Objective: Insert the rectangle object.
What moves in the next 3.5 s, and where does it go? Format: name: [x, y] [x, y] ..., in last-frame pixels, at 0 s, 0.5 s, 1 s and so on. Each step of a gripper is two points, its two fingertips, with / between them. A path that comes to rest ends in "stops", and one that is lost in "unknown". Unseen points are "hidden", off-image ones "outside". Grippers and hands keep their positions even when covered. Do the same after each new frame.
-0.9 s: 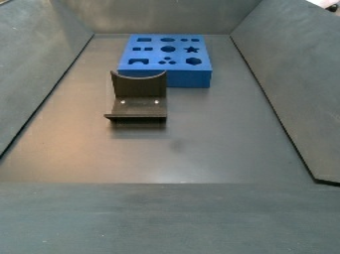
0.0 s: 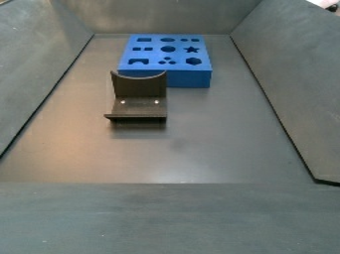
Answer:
grey-blue rectangular peg: hidden hidden [168, 0] [159, 7] [150, 22] [147, 21] [140, 23] [138, 23]
gripper: outside outside outside [147, 6]/[166, 6] [141, 20]/[159, 20] [138, 19]/[156, 19] [131, 20]/[149, 20] [129, 21]/[147, 22]

